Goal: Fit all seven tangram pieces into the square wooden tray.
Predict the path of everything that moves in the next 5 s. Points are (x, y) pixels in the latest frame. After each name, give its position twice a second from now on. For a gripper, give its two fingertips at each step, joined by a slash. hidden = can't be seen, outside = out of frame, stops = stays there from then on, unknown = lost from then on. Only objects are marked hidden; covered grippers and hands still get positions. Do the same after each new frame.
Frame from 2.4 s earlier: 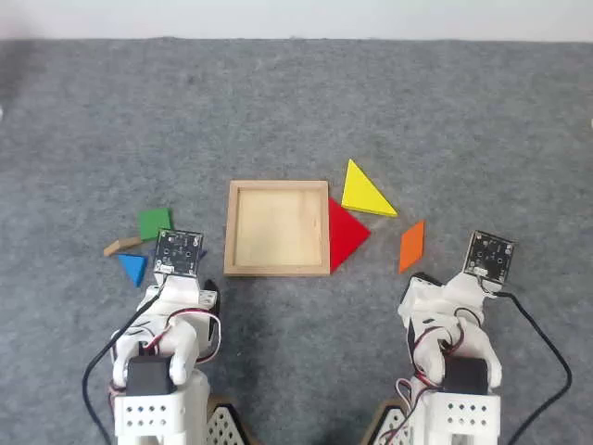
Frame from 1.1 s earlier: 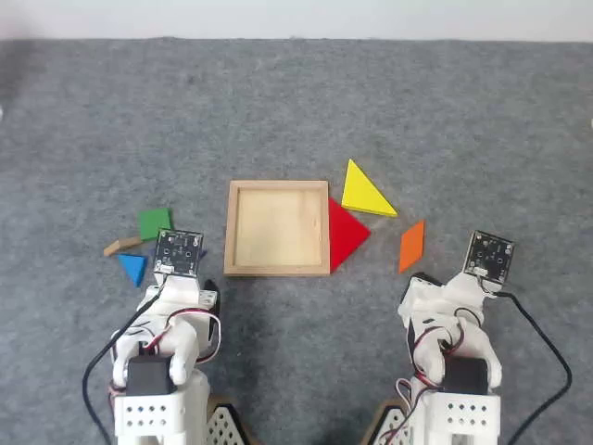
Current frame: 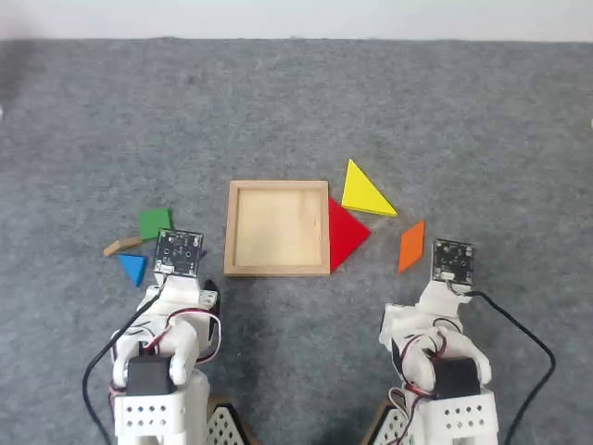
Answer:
left gripper: (200, 279)/(210, 280) (215, 247)/(224, 247) (222, 243)/(232, 243) (228, 247)/(238, 246) (228, 265)/(238, 265) (227, 284)/(237, 285) stops
right gripper: (408, 311)/(419, 312) (369, 323)/(380, 322) (394, 291)/(405, 290) (435, 247)/(446, 248) (402, 220)/(414, 218) (356, 208)/(369, 201) (343, 198)/(363, 185) (357, 197)/(382, 184) (360, 203)/(380, 182) (367, 210)/(381, 183) (367, 210)/(381, 182)

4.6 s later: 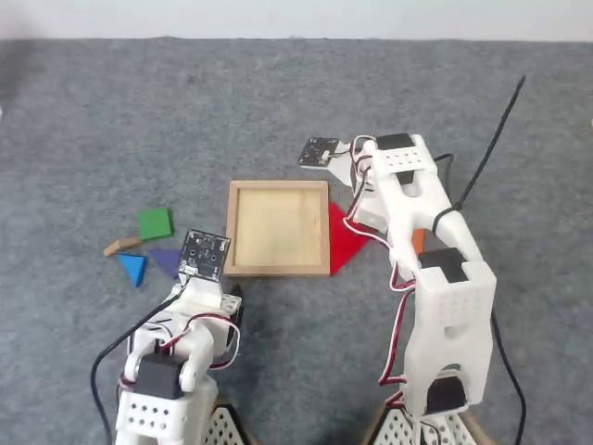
right gripper: (369, 211)/(382, 184) (366, 210)/(381, 182) (366, 204)/(381, 178) (362, 200)/(383, 178) (345, 196)/(379, 175) stops

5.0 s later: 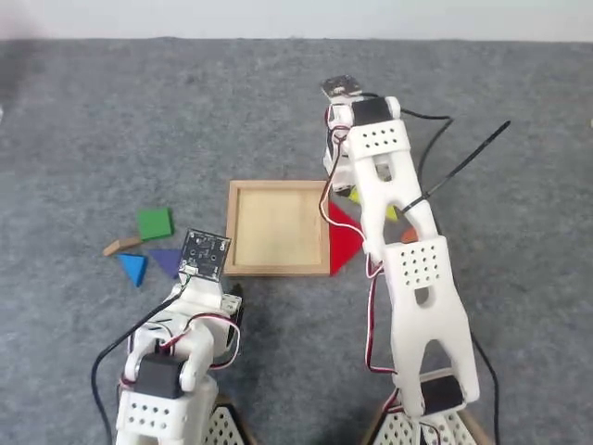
yellow large triangle: (373, 196) (373, 194) (372, 192) (372, 189) (373, 187) (375, 188) (379, 183) (357, 181) (308, 209) (281, 226) (275, 231)
left gripper: (227, 284)/(237, 285) (227, 284)/(237, 285) (227, 284)/(237, 285) (227, 284)/(237, 285) (227, 284)/(237, 285) (227, 284)/(237, 285) (227, 284)/(237, 285) (227, 284)/(237, 285) (227, 284)/(237, 285) (228, 285)/(238, 286) (140, 333)/(150, 332)
right gripper: (345, 193)/(385, 181) (343, 191)/(384, 180) (342, 188)/(383, 179) (342, 185)/(383, 178) (349, 181)/(387, 179) (352, 187)/(390, 185) (363, 179)/(397, 177) (347, 172)/(378, 169) (298, 200)/(327, 193) (271, 216)/(300, 207) (264, 222)/(293, 213)

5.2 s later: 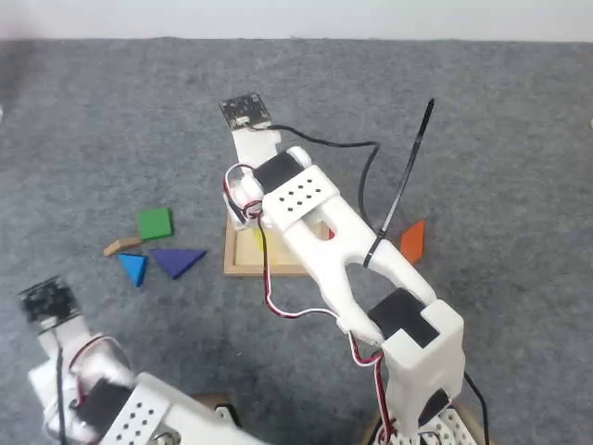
yellow large triangle: (273, 232) (266, 229) (272, 229) (273, 228) (274, 228) (271, 228) (264, 227) (267, 227) (260, 226) stops
right gripper: (261, 223)/(291, 215) (252, 224)/(287, 219) (257, 225)/(295, 220) (255, 227)/(297, 222) (253, 227)/(299, 222) (247, 226)/(291, 220) (232, 231)/(274, 222) (234, 236)/(273, 224) (228, 228)/(263, 213) (274, 206)/(308, 192) (344, 218)/(380, 207)

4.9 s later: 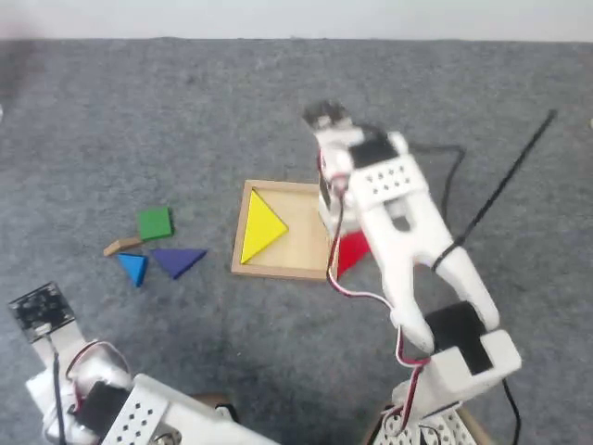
red large triangle: (355, 238) (355, 238) (362, 219) (366, 204) (366, 198) (367, 199) (369, 200) (368, 199) (367, 198) (368, 200) (371, 201)
right gripper: (345, 211)/(380, 200) (342, 245)/(382, 235) (348, 224)/(387, 217) (352, 208)/(389, 203) (352, 202)/(388, 198) (353, 203)/(388, 199) (353, 203)/(388, 198) (351, 196)/(386, 191) (346, 190)/(383, 186) (338, 206)/(378, 196) (350, 204)/(388, 197)

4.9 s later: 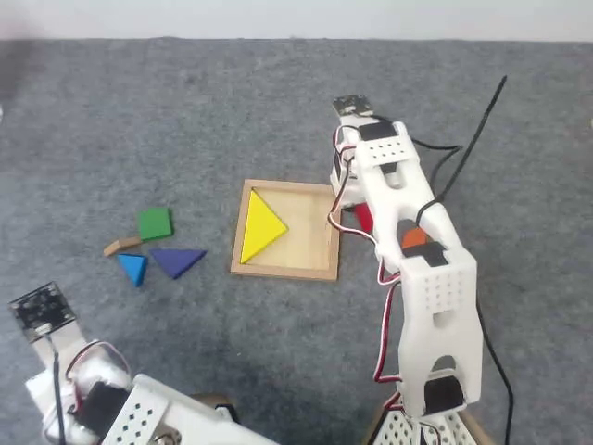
red large triangle: (371, 201) (371, 201) (371, 202) (372, 206) (375, 210) (378, 214) (375, 213) (368, 207) stops
right gripper: (350, 205)/(388, 197) (348, 203)/(386, 195) (349, 202)/(388, 194) (353, 201)/(394, 194) (352, 210)/(397, 207) (351, 218)/(400, 219) (344, 210)/(395, 212) (333, 192)/(384, 192) (340, 196)/(388, 194) (346, 197)/(390, 195) (347, 192)/(390, 189)

